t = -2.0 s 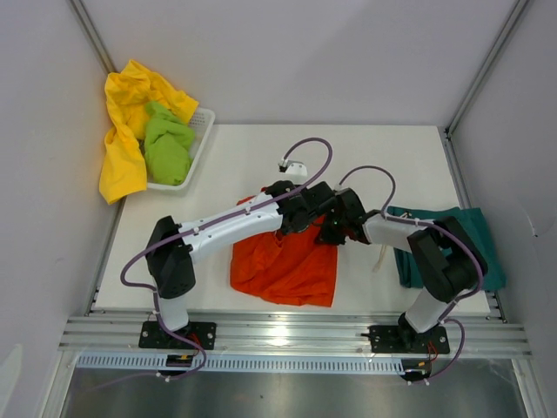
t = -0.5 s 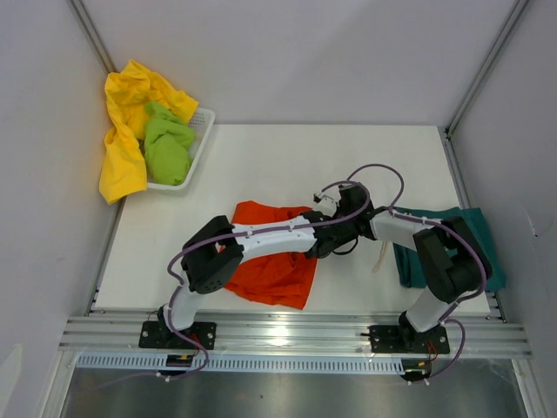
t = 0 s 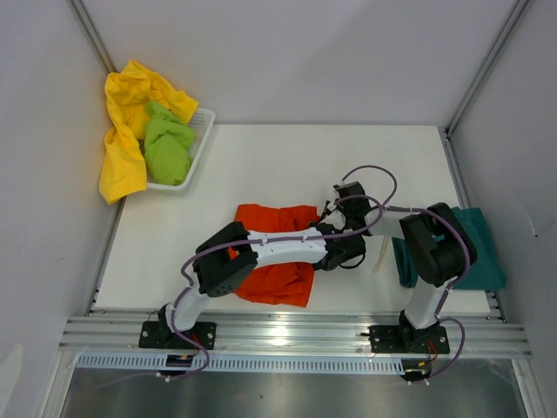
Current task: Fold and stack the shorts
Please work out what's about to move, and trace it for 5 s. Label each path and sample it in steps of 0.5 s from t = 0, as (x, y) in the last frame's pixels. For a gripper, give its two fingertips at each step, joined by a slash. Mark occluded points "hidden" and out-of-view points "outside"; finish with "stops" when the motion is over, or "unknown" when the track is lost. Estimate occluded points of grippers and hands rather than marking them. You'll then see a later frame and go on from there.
robot's left gripper: (295, 243)/(296, 244) (291, 239)/(305, 247) (289, 224)/(319, 237) (250, 220)/(280, 223) (252, 220)/(279, 219) (248, 218)/(265, 209) (256, 221)/(269, 211) (246, 208)/(262, 200) (241, 213)/(260, 206) (237, 203)/(260, 198) (232, 205)/(256, 201)
robot's right gripper: (311, 235)/(311, 235) (311, 232)/(311, 232) (321, 227)/(323, 228) (316, 225)/(335, 235) (306, 247)/(318, 249) (302, 246)/(302, 246) (284, 253)/(285, 253) (244, 270)/(245, 270) (243, 281)/(244, 281) (250, 264)/(273, 261) (269, 282)/(291, 298)

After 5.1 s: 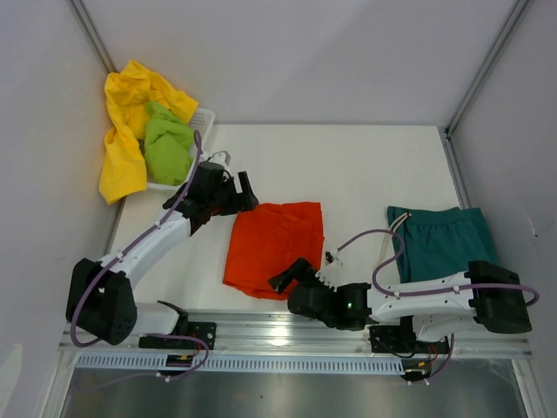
orange shorts: (274, 251) (274, 251) (274, 249) (280, 240) (289, 232) (296, 229) (296, 229) (297, 228) (301, 225) (301, 221) (300, 219)
robot's left gripper: (232, 206)/(257, 202) (227, 208)/(254, 205) (221, 209)/(249, 205) (220, 210)/(248, 206) (225, 211)/(252, 208) (248, 198)/(274, 200) (258, 192)/(281, 197) (260, 197)/(282, 203) (260, 199)/(282, 204) (257, 203)/(279, 206) (261, 199)/(278, 200)
robot's right gripper: (271, 279)/(292, 296) (278, 281)/(299, 300) (273, 274)/(290, 293) (297, 275)/(298, 276) (331, 247)/(337, 248) (332, 242)/(357, 251) (315, 256)/(337, 270) (319, 257)/(323, 261) (337, 243)/(337, 243) stops

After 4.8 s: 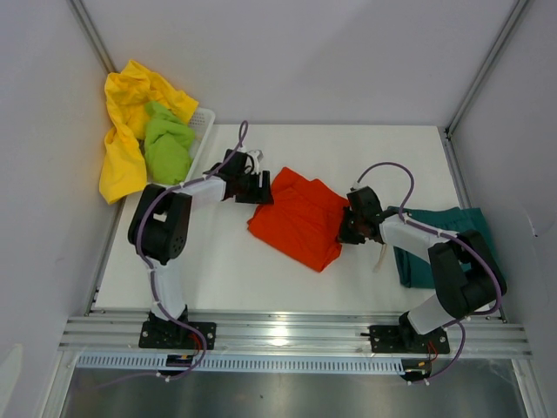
orange shorts: (300, 219) (300, 219) (296, 225) (294, 238) (293, 238) (293, 238) (307, 236) (325, 233) (367, 226) (413, 231) (436, 235)
robot's left gripper: (256, 202)/(273, 202) (270, 199)/(280, 200) (266, 212)/(266, 212) (247, 238)/(266, 235) (237, 232)/(259, 226) (248, 233)/(264, 230) (256, 233)/(258, 232) (273, 232)/(273, 232) (330, 218)/(330, 218) (382, 227)/(382, 227) (419, 231)/(419, 231)
robot's right gripper: (337, 239)/(337, 239) (336, 240)/(336, 240) (334, 239)/(334, 239) (320, 234)/(334, 235) (323, 233)/(339, 236) (326, 232)/(338, 234) (327, 237)/(330, 237) (342, 228)/(342, 228) (399, 209)/(399, 209) (454, 216)/(454, 216) (484, 224)/(484, 224)

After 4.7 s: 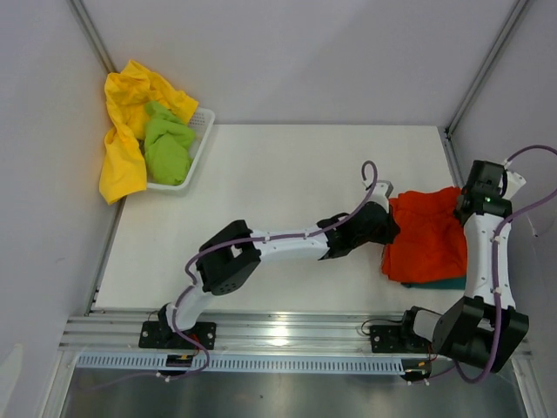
orange shorts: (428, 236) (443, 234) (453, 233) (453, 238) (453, 244) stops
robot's left gripper: (399, 230)/(399, 230) (424, 236)/(424, 236) (422, 230)/(422, 230) (419, 233)/(419, 233) (410, 228)/(427, 231) (396, 228)/(416, 231) (330, 179)/(360, 182) (244, 183)/(274, 179) (162, 146)/(188, 126) (161, 166)/(181, 148) (171, 171)/(175, 168)
robot's right gripper: (472, 221)/(472, 221) (494, 221)/(494, 221) (499, 216)/(499, 216) (496, 222)/(496, 222) (492, 216)/(509, 234) (487, 199)/(504, 219) (424, 168)/(446, 186) (360, 180)/(383, 185) (329, 223)/(352, 221) (319, 231)/(341, 225) (321, 231)/(344, 225)

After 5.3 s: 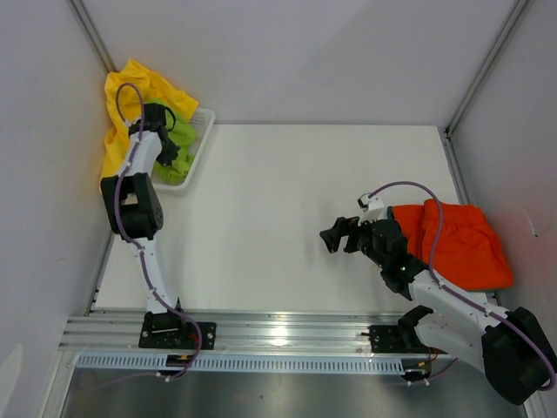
lime green shorts: (170, 143) (168, 91) (203, 161) (233, 219) (277, 222) (307, 220) (308, 220) (311, 219) (311, 219) (316, 215) (323, 213)
robot's left gripper: (172, 162)/(172, 162) (171, 66)/(171, 66) (225, 161)/(225, 161) (235, 216)/(235, 216) (264, 195)/(289, 188) (230, 210)/(260, 205) (195, 224)/(224, 214) (173, 227)/(201, 212) (167, 232)/(194, 216) stops
robot's right gripper: (321, 232)/(345, 227) (320, 232)/(343, 225) (330, 228)/(354, 221) (330, 228)/(355, 221) (331, 227)/(356, 221) (315, 240)/(338, 229) (269, 228)/(287, 215) (264, 227)/(277, 214) (266, 224)/(278, 211) (270, 209)/(273, 205) (287, 190)/(287, 190)

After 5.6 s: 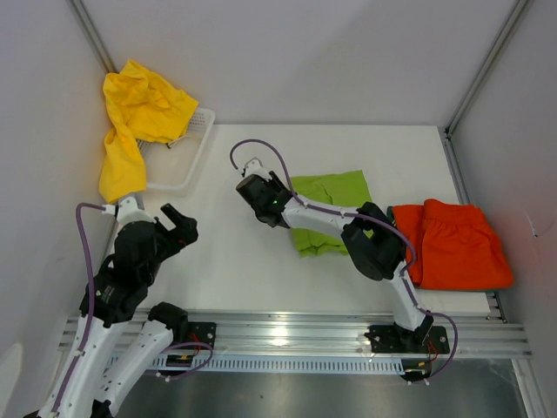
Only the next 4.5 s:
lime green shorts: (332, 212) (331, 212) (332, 212) (335, 212) (342, 211) (344, 212) (285, 194) (264, 222) (278, 258) (278, 258)
robot's left gripper: (165, 235)/(193, 220) (165, 235)/(194, 220) (165, 235)/(194, 220) (165, 235)/(193, 220) (165, 236)/(194, 221) (165, 235)/(194, 221) (160, 234)/(189, 219) (139, 230)/(167, 213) (147, 230)/(177, 214) (208, 219)/(235, 212)
robot's right gripper: (280, 195)/(288, 190) (284, 199)/(293, 193) (288, 197)/(295, 191) (291, 195)/(298, 189) (302, 195)/(307, 190) (309, 186)/(309, 186) (258, 153)/(258, 153) (339, 157)/(353, 158) (318, 197)/(338, 196) (294, 229)/(313, 224)

